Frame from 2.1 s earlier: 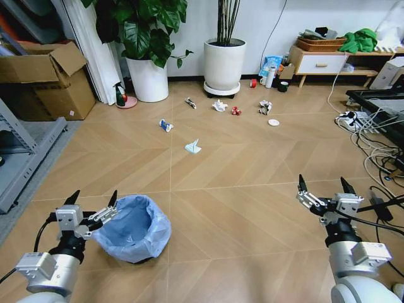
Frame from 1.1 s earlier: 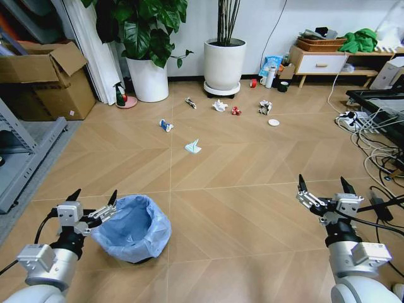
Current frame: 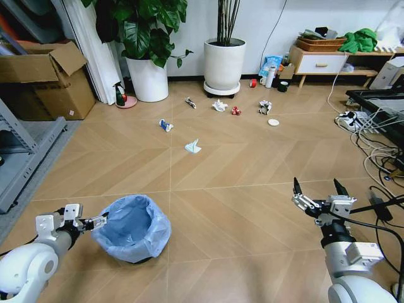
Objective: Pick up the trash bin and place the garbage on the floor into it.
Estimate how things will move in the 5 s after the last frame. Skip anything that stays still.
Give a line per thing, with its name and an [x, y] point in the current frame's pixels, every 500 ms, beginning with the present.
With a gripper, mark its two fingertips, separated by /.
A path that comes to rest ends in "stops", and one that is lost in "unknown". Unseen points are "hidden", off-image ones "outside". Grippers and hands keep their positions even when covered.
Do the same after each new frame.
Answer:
trash bin with blue liner: [131, 229] [131, 229] [131, 229] [131, 229] [131, 226] [130, 215] [130, 205] [133, 205] stops
light blue face mask: [193, 147] [193, 147] [193, 147] [193, 147] [193, 147] [193, 147] [193, 150] [193, 156] [197, 167] [205, 182] [218, 205]
crushed blue and white carton: [166, 126] [166, 126] [166, 126] [166, 126] [166, 126] [166, 126] [166, 128] [165, 133] [166, 141] [172, 152] [179, 168]
black and white wrapper: [191, 103] [191, 103] [191, 103] [191, 103] [191, 103] [191, 103] [191, 104] [191, 108] [193, 114] [199, 121] [206, 131]
robot's left gripper: [80, 216]/[106, 214] [90, 220]/[114, 218] [91, 225]/[114, 223] [101, 224]/[113, 224] [107, 221]/[107, 221] [101, 213]/[101, 213] [98, 203]/[98, 203] [101, 201]/[101, 201] stops

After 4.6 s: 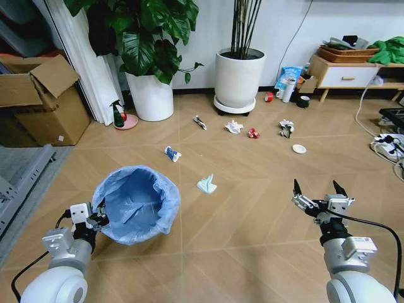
light blue face mask: [207, 185] [220, 210] [233, 236] [244, 257] [244, 260] [245, 261] [244, 261] [244, 260] [242, 257] [241, 254] [236, 206]
crushed blue and white carton: [173, 154] [180, 172] [188, 190] [194, 205] [193, 207] stops
black and white wrapper: [200, 122] [208, 134] [215, 145] [221, 154] stops
robot's right gripper: [331, 182]/[297, 181] [330, 182]/[297, 181] [329, 182]/[296, 182] [328, 183]/[295, 184] [299, 190]/[274, 199] [272, 224]/[258, 241] [249, 245]/[238, 262] [249, 251]/[237, 267] [245, 253]/[236, 266] [238, 252]/[236, 255] [238, 204]/[238, 204]

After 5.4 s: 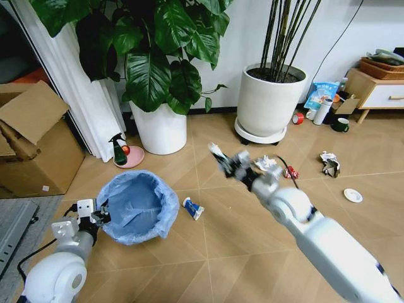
trash bin with blue liner: [138, 207] [149, 211] [147, 209] [145, 208] [141, 207] stops
light blue face mask: [217, 153] [145, 170] [146, 199] [145, 222] [141, 220] [139, 218] stops
crushed blue and white carton: [193, 209] [193, 209] [193, 209] [193, 209] [193, 209] [193, 209] [194, 214] [194, 229] [194, 239] stops
black and white wrapper: [221, 156] [221, 156] [221, 156] [221, 156] [221, 156] [221, 156] [222, 160] [225, 168] [225, 174] stops
robot's left gripper: [106, 201]/[106, 201] [121, 204]/[121, 204] [119, 203]/[119, 203] [117, 201]/[117, 201] [111, 201]/[111, 201] [109, 201]/[109, 201] stops
robot's right gripper: [217, 156]/[217, 156] [142, 172]/[142, 172] [138, 193]/[130, 200] [144, 179]/[123, 195] [214, 152]/[194, 162] [248, 176]/[228, 185] [255, 189]/[236, 198] [252, 193]/[233, 202] [225, 208]/[210, 222] [199, 225]/[185, 239] [198, 234]/[188, 245]

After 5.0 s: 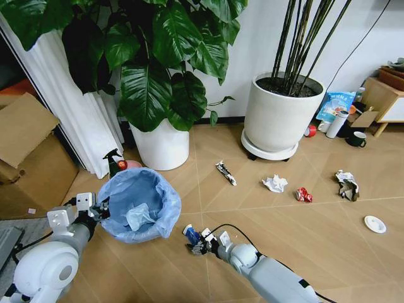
trash bin with blue liner: [139, 205] [139, 205] [139, 205] [141, 209] [143, 209] [145, 206] [145, 206] [143, 209] [146, 211] stops
light blue face mask: [140, 217] [140, 216] [140, 216] [141, 221] [142, 222] [143, 219] [142, 222] [143, 224] [145, 226] stops
crushed blue and white carton: [194, 238] [192, 238] [197, 229] [210, 189] [189, 173] [145, 184] [146, 216] [146, 217] [149, 219] stops
black and white wrapper: [226, 173] [226, 173] [226, 173] [226, 173] [226, 173] [226, 173] [226, 173] [226, 173] [226, 173] [223, 174] [217, 174]
robot's left gripper: [108, 199]/[108, 199] [108, 199]/[108, 199] [108, 199]/[109, 199] [110, 202]/[110, 202] [119, 201]/[119, 201] [118, 197]/[118, 197] [117, 196]/[117, 196] [114, 200]/[114, 200] [117, 202]/[117, 202] stops
robot's right gripper: [198, 234]/[188, 245] [194, 237]/[191, 240] [197, 235]/[197, 235] [216, 192]/[216, 192] [175, 147]/[175, 147] [143, 183]/[141, 185] [149, 176]/[137, 188] [214, 151]/[194, 161] [251, 167]/[231, 174] [255, 169]/[235, 176] [254, 170]/[234, 176]

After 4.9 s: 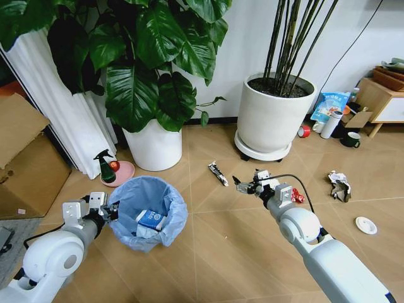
black and white wrapper: [218, 174] [211, 174] [199, 175] [191, 179] [193, 188] [193, 201] [193, 206] [194, 210] [194, 213] stops
robot's right gripper: [254, 170]/[235, 176] [253, 171]/[233, 177] [251, 172]/[231, 179] [249, 173]/[230, 180] [246, 173]/[227, 180] [245, 175]/[226, 182] [242, 178]/[223, 186] [216, 199]/[200, 209] [204, 206]/[190, 216] [203, 209]/[189, 218] [199, 211]/[189, 218]

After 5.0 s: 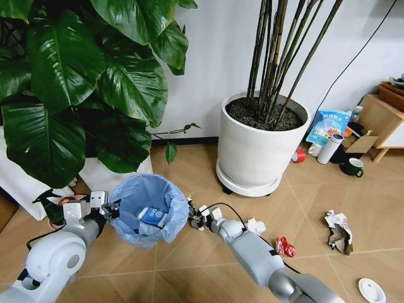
trash bin with blue liner: [149, 210] [149, 210] [148, 209] [149, 212] [153, 211] [159, 209] [165, 208] [163, 208] [162, 208] [163, 210] [164, 211]
light blue face mask: [149, 227] [148, 227] [148, 226] [148, 229] [153, 228] [159, 225] [165, 223] [163, 222] [162, 222] [163, 223] [164, 225]
crushed blue and white carton: [153, 217] [152, 217] [152, 216] [153, 220] [157, 219] [163, 217] [169, 215] [167, 214] [165, 214] [166, 216] [167, 217]
black and white wrapper: [194, 213] [194, 214] [198, 213] [198, 189] [208, 160] [190, 155] [150, 167] [162, 217] [160, 217] [160, 219] [161, 220]
robot's left gripper: [119, 201]/[119, 201] [119, 201]/[119, 201] [119, 200]/[119, 200] [119, 203]/[119, 203] [122, 204]/[122, 204] [138, 196]/[139, 196] [138, 197]/[138, 197] [136, 197]/[136, 197] [134, 198]/[134, 198] [137, 200]/[137, 200] [136, 202]/[136, 202]
robot's right gripper: [199, 211]/[189, 218] [194, 214]/[192, 216] [198, 214]/[197, 214] [203, 195]/[202, 195] [217, 166]/[216, 166] [193, 161]/[192, 162] [161, 174]/[157, 178] [170, 165]/[155, 179] [239, 163]/[219, 173] [272, 208]/[253, 213] [254, 219]/[237, 223]

